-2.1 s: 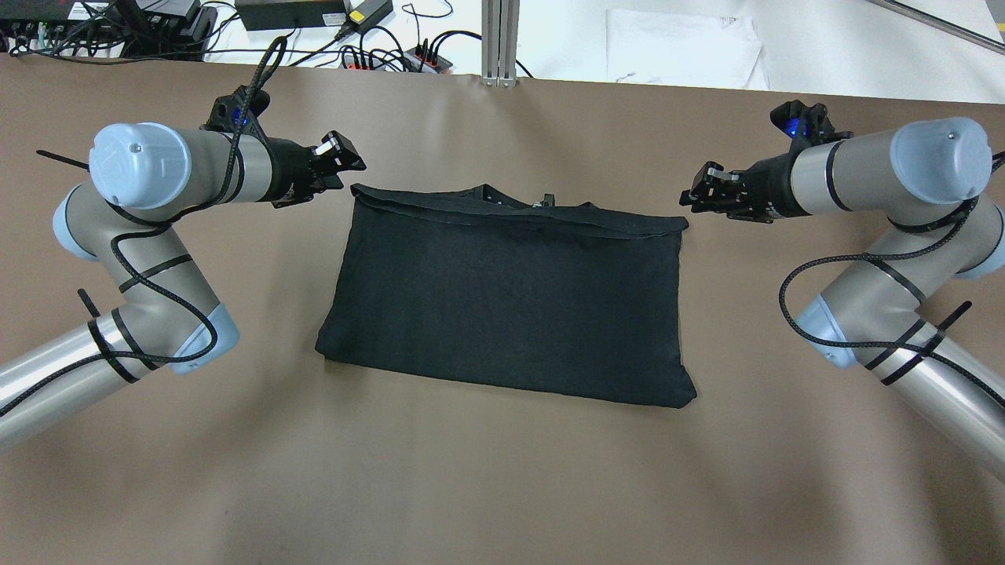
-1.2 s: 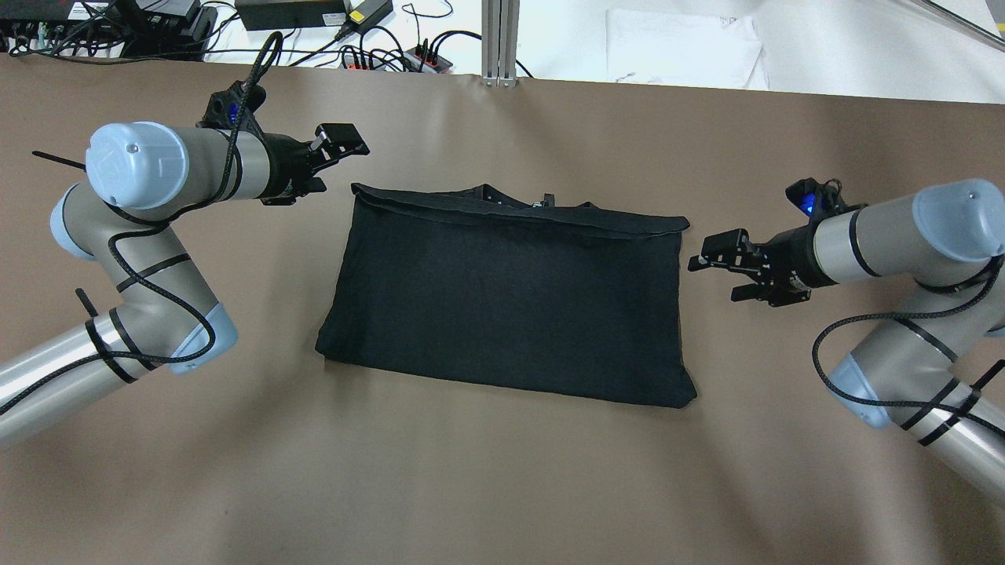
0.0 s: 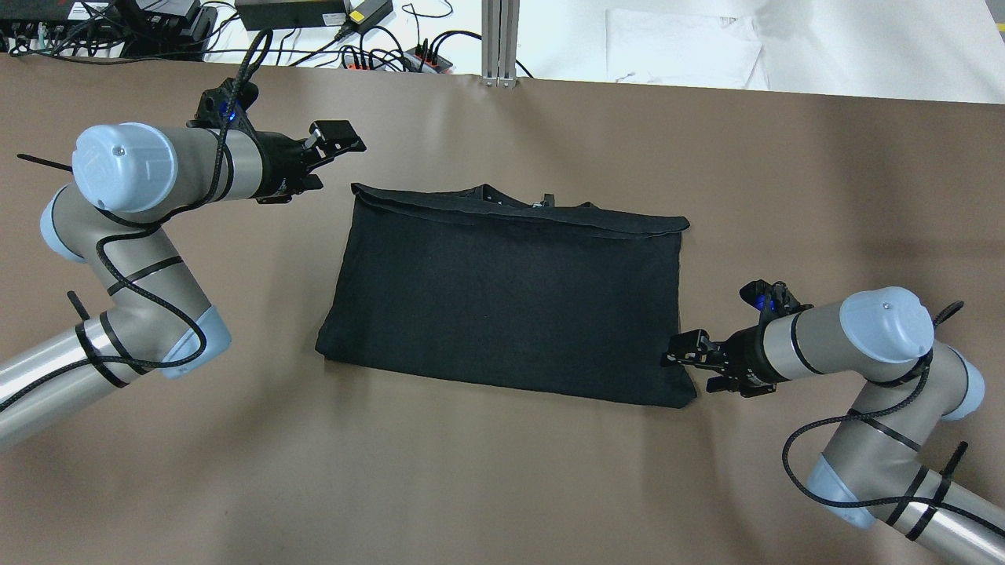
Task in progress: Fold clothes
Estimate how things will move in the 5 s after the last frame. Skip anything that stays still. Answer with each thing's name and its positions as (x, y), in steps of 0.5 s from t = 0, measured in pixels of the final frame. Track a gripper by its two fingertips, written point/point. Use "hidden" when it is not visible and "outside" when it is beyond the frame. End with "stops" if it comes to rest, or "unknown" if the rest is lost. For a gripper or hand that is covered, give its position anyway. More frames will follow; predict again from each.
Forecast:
black T-shirt: (509, 292) (509, 292) (509, 294) (513, 322) (516, 351) (515, 385) stops
robot's left gripper: (323, 180)/(362, 145) (311, 185)/(350, 150) (307, 186)/(346, 152) (303, 188)/(341, 154) (294, 193)/(332, 158) (289, 197)/(328, 163) (290, 222)/(331, 190) (286, 304)/(332, 276) (283, 342)/(327, 318) (307, 337)/(350, 316) (327, 331)/(350, 319)
robot's right gripper: (662, 362)/(704, 386) (654, 381)/(694, 402) (664, 396)/(677, 403) (669, 420)/(671, 421) (618, 515)/(620, 515) outside (555, 536)/(600, 554) (593, 434)/(641, 460) (609, 397)/(657, 422) stops

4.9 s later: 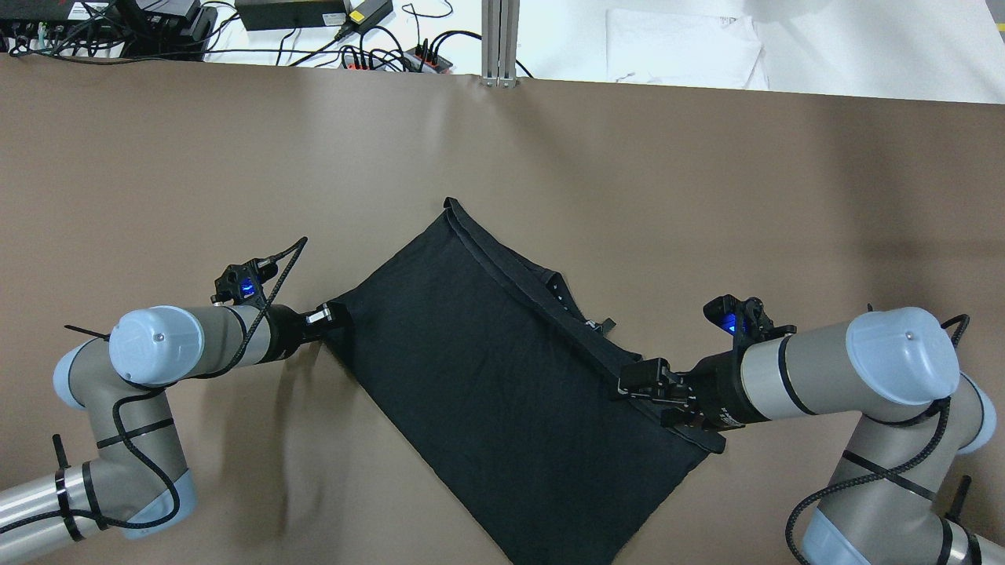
black T-shirt: (513, 389) (506, 382) (491, 367) (478, 349) (471, 312) (471, 300) stops
robot's left gripper: (319, 334)/(352, 318) (343, 324)/(347, 322) (334, 288)/(336, 287) (360, 212)/(362, 211) (387, 160)/(389, 159) (408, 142)/(411, 141) (405, 133)/(427, 126) (369, 128)/(417, 116) (349, 142)/(397, 131) (294, 152)/(343, 144) (273, 149)/(321, 141)
robot's right gripper: (610, 394)/(658, 419) (610, 392)/(658, 417) (611, 389)/(658, 413) (612, 382)/(659, 407) (611, 377)/(658, 401) (610, 375)/(657, 400) (611, 374)/(658, 397) (584, 344)/(637, 361) (530, 298)/(592, 306) (518, 260)/(574, 262) (527, 257)/(578, 259)

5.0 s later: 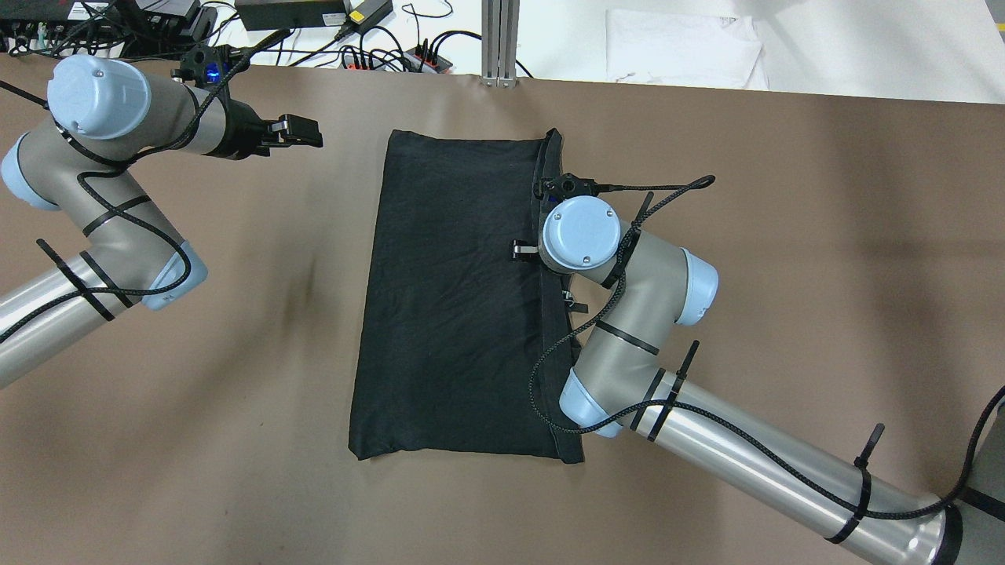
robot's left gripper: (272, 149)/(321, 141) (273, 148)/(322, 140) (281, 146)/(330, 137) (285, 143)/(334, 135) (285, 143)/(333, 134) (284, 142)/(332, 134) (286, 139)/(335, 130) (289, 136)/(338, 128) (299, 130)/(348, 121) stops
robot's right gripper: (527, 257)/(578, 259) (541, 256)/(590, 258) (589, 243)/(638, 241) (616, 222)/(666, 224) (563, 242)/(614, 245) (554, 232)/(604, 235) (551, 209)/(599, 212) (549, 208)/(596, 209) (582, 194)/(630, 191) (587, 193)/(635, 190) (555, 214)/(604, 215)

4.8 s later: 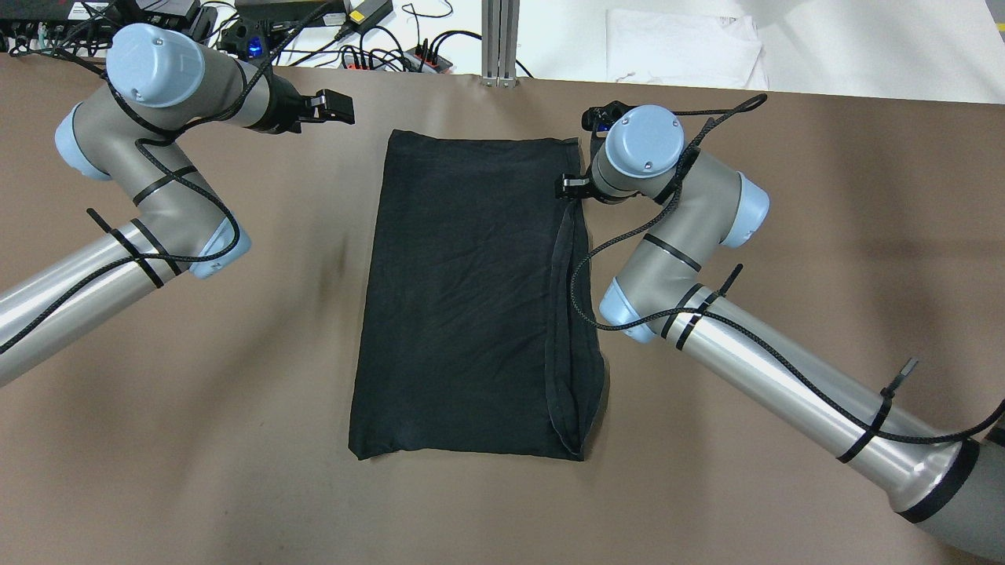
robot's right gripper: (569, 198)/(619, 197) (546, 225)/(595, 226) (549, 232)/(598, 232) (593, 244)/(642, 242) (626, 244)/(676, 242) (591, 248)/(640, 253) (548, 279)/(600, 285) (544, 298)/(595, 302) (569, 306)/(621, 310) (638, 323)/(692, 320) (594, 304)/(651, 306)

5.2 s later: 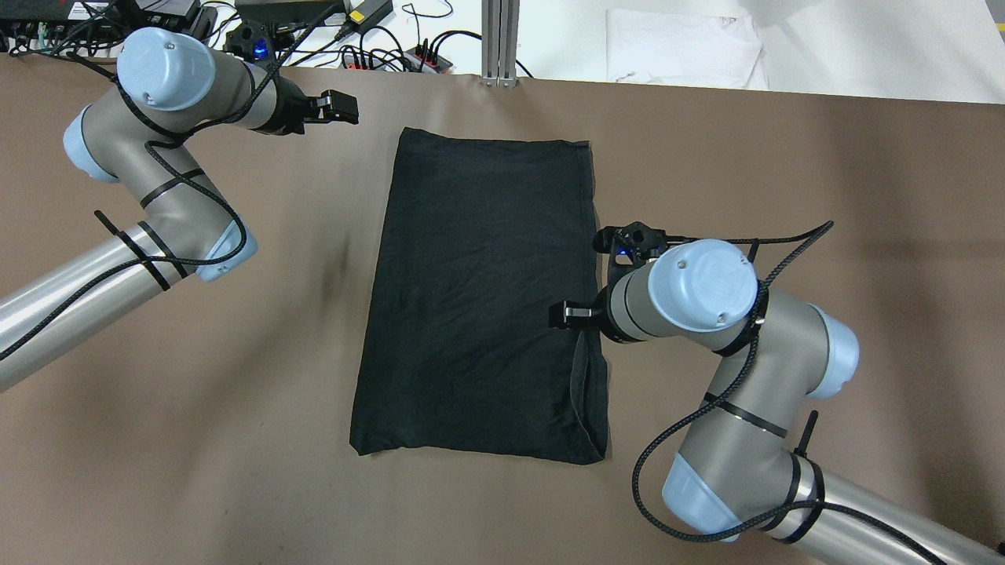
robot's left gripper: (307, 127)/(356, 118) (305, 129)/(354, 120) (306, 130)/(355, 121) (311, 128)/(360, 118) (314, 125)/(363, 115) (320, 130)/(369, 119) (339, 146)/(386, 131) stops
robot's right gripper: (562, 324)/(619, 326) (568, 363)/(625, 363) (555, 362)/(610, 362) (574, 353)/(628, 352) (623, 375)/(679, 374) (568, 349)/(624, 360) (542, 349)/(590, 367) (548, 353)/(594, 373) (543, 365)/(589, 388) (538, 385)/(583, 408) (531, 402)/(577, 423)

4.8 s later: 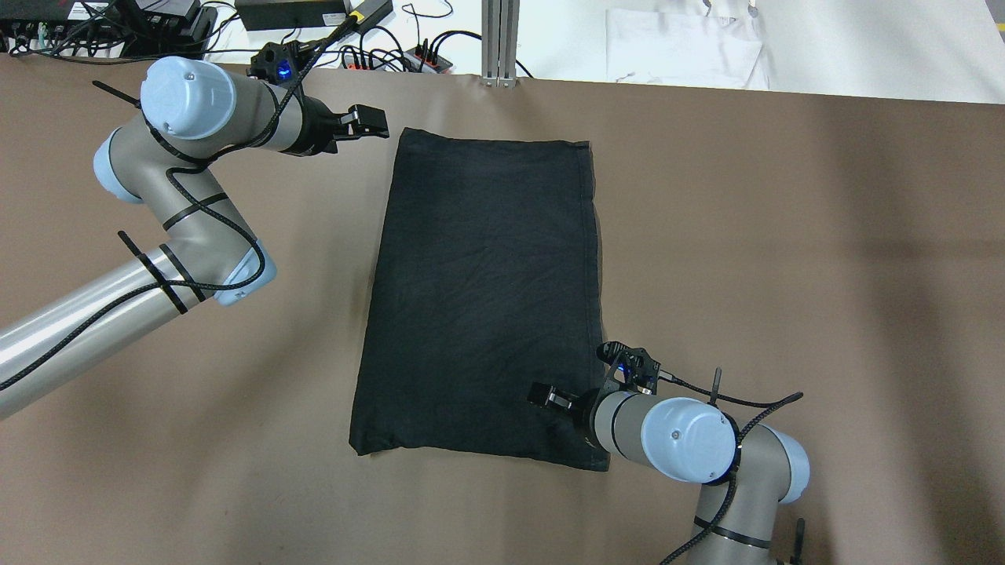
robot's left gripper: (340, 146)/(387, 132) (337, 147)/(384, 133) (335, 149)/(382, 135) (335, 151)/(382, 137) (324, 217)/(368, 193) (308, 309)/(350, 285) (278, 380)/(317, 358) (288, 403)/(328, 383) (299, 421)/(339, 403) (310, 430)/(351, 412) (337, 423)/(359, 414)
robot's right gripper: (535, 397)/(581, 419) (517, 397)/(562, 419) (514, 392)/(524, 397) (516, 385)/(519, 387) (503, 382)/(506, 384) stops

